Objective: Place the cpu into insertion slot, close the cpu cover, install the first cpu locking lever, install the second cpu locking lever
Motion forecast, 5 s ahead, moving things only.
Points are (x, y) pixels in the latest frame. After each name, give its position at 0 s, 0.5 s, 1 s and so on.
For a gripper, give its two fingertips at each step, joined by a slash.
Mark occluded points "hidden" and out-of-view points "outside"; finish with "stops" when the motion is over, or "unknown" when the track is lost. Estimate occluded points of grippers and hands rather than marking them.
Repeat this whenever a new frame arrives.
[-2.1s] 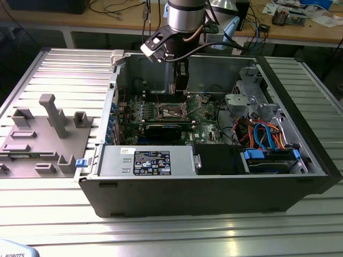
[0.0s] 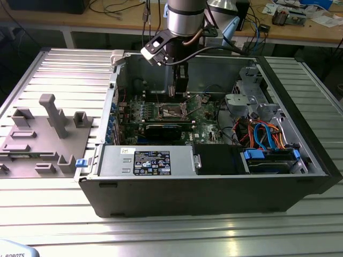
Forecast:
silver CPU chip: (175, 91) (175, 91) (175, 93) (174, 94) (174, 95) (174, 95) (174, 96) (174, 96) stops
gripper: (178, 98)/(177, 88) (178, 98)/(177, 88) (178, 99)/(177, 88) (178, 101)/(177, 91) (178, 101)/(177, 91) (178, 102)/(177, 92) (178, 103)/(177, 92) (178, 103)/(177, 92) (177, 105)/(176, 94) stops

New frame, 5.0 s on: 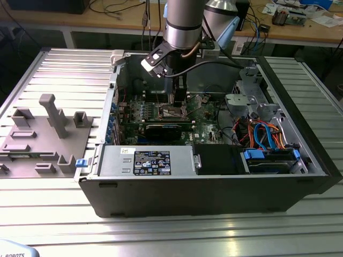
silver CPU chip: (174, 99) (174, 99) (174, 100) (173, 101) (173, 102) (172, 103) (172, 104) (171, 105) stops
gripper: (177, 106)/(176, 95) (177, 106)/(176, 96) (177, 107)/(176, 96) (177, 108)/(176, 97) (177, 109)/(176, 99) (175, 110)/(174, 100) (175, 111)/(174, 101) stops

